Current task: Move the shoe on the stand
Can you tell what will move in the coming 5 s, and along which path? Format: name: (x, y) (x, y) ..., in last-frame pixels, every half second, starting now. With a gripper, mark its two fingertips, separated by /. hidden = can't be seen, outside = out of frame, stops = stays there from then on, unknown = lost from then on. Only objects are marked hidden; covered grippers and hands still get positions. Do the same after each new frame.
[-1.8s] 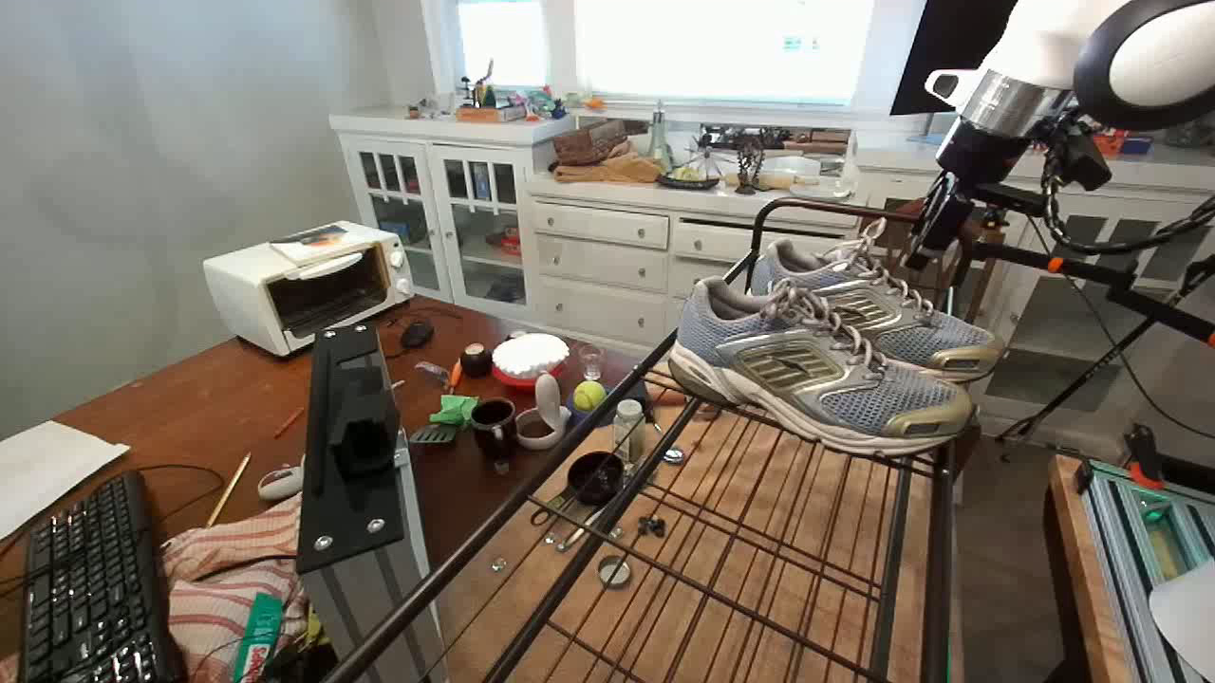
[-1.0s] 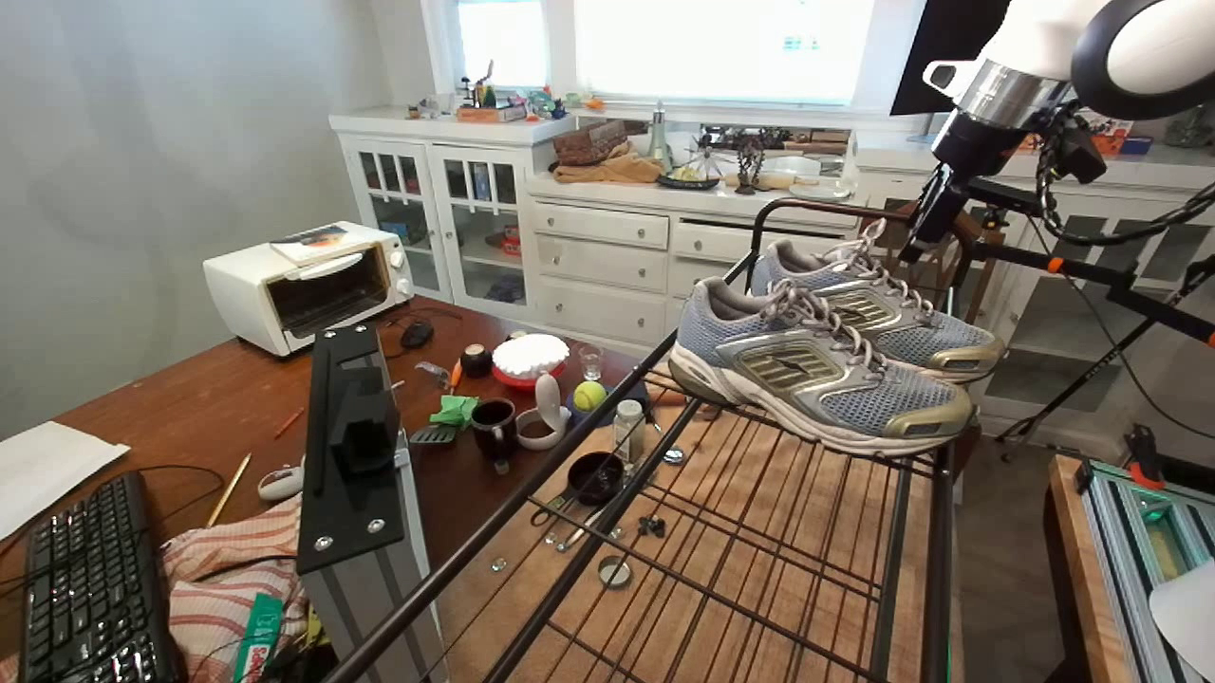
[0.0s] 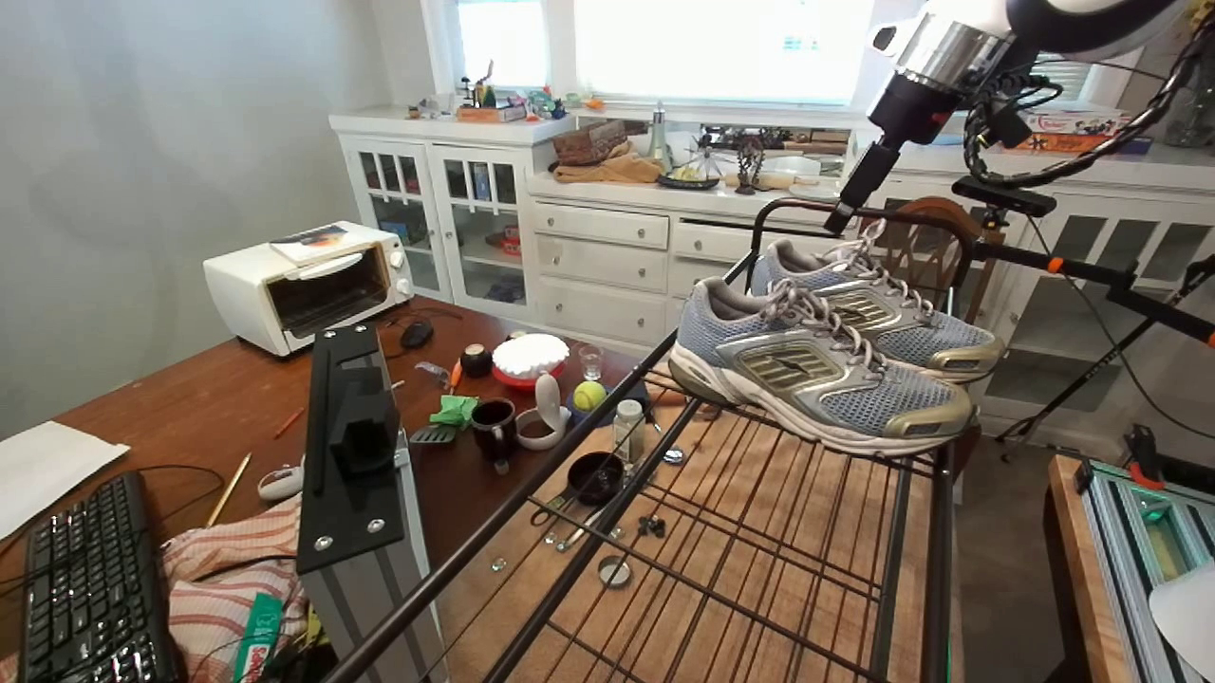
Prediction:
blue and gray running shoe: (871, 313) (871, 313) (871, 313) (870, 313) (868, 312) (865, 311) (866, 310) (870, 306) (882, 295) (889, 283) (883, 278)
gripper: (844, 213)/(832, 233) (820, 233)/(806, 250) (815, 239)/(801, 256) (816, 240)/(802, 255) (805, 248)/(799, 254) (811, 250)/(795, 263) (806, 264)/(792, 275) (800, 261)/(800, 263) stops

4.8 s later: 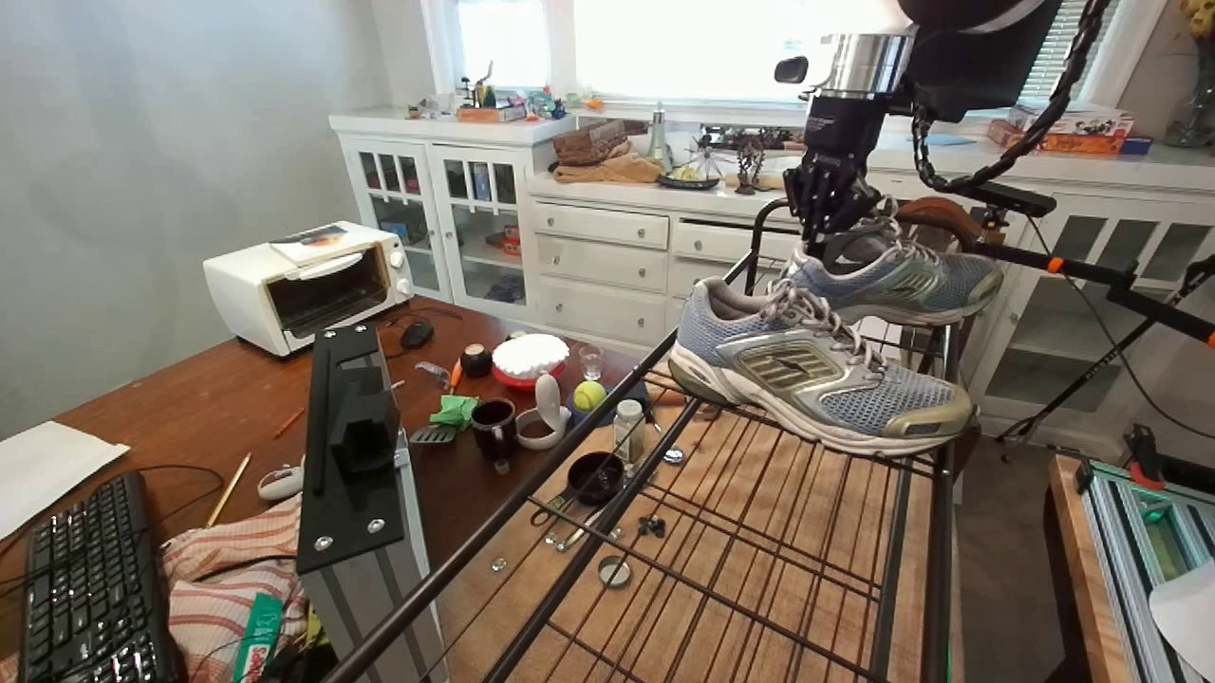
blue and gray running shoe: (890, 277) (872, 279) (853, 281) (847, 281) (847, 281) (847, 281) (847, 281) (847, 281) (847, 281) (843, 281) (832, 281)
gripper: (808, 258)/(812, 260) (798, 261)/(803, 263) (772, 252)/(791, 260) (748, 232)/(781, 257) (757, 222)/(766, 252) (792, 213)/(771, 240) (844, 219)/(799, 241) (865, 236)/(807, 254) (878, 249)/(814, 264) (878, 254)/(809, 263) (857, 266)/(821, 270)

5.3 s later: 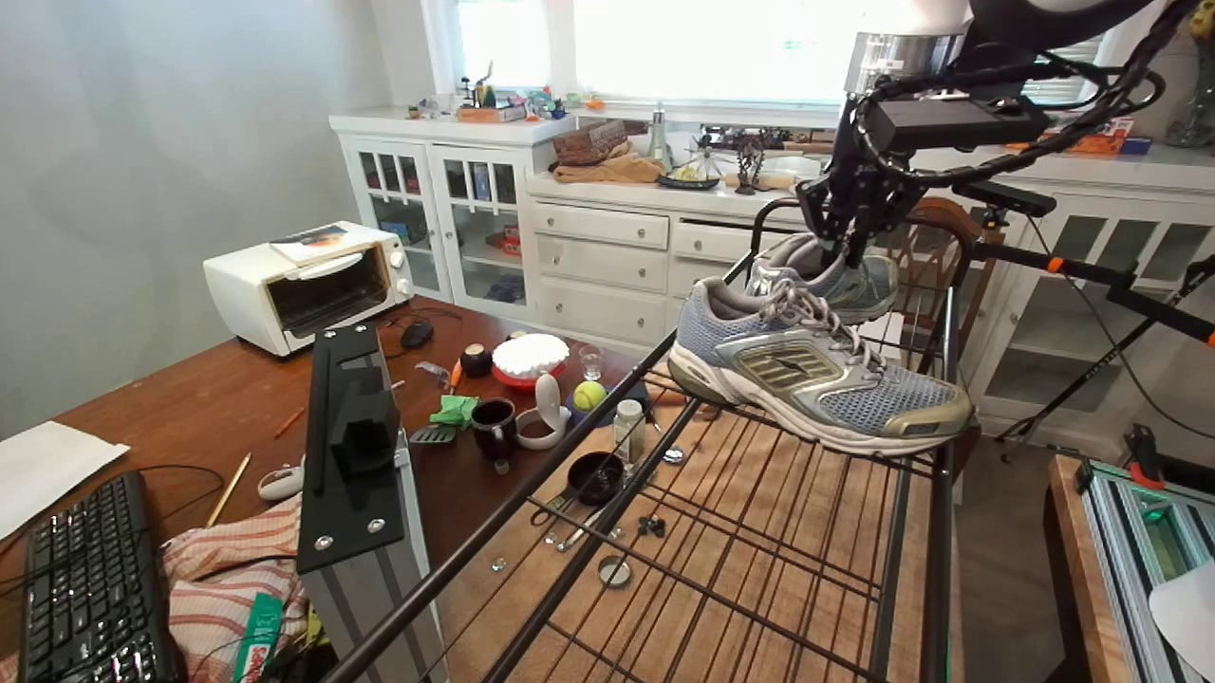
blue and gray running shoe: (826, 281) (818, 281) (811, 281) (834, 288) (845, 290) (855, 290) (860, 290) (858, 289) (849, 293) (841, 300) (841, 300)
gripper: (849, 265)/(829, 267) (835, 257)/(824, 258) (839, 251)/(832, 254) (849, 248)/(845, 252) (850, 239)/(852, 244) (859, 246)/(865, 251) (856, 245)/(864, 250) (854, 246)/(863, 251) (840, 231)/(865, 245) (836, 201)/(864, 225) (838, 190)/(833, 208)

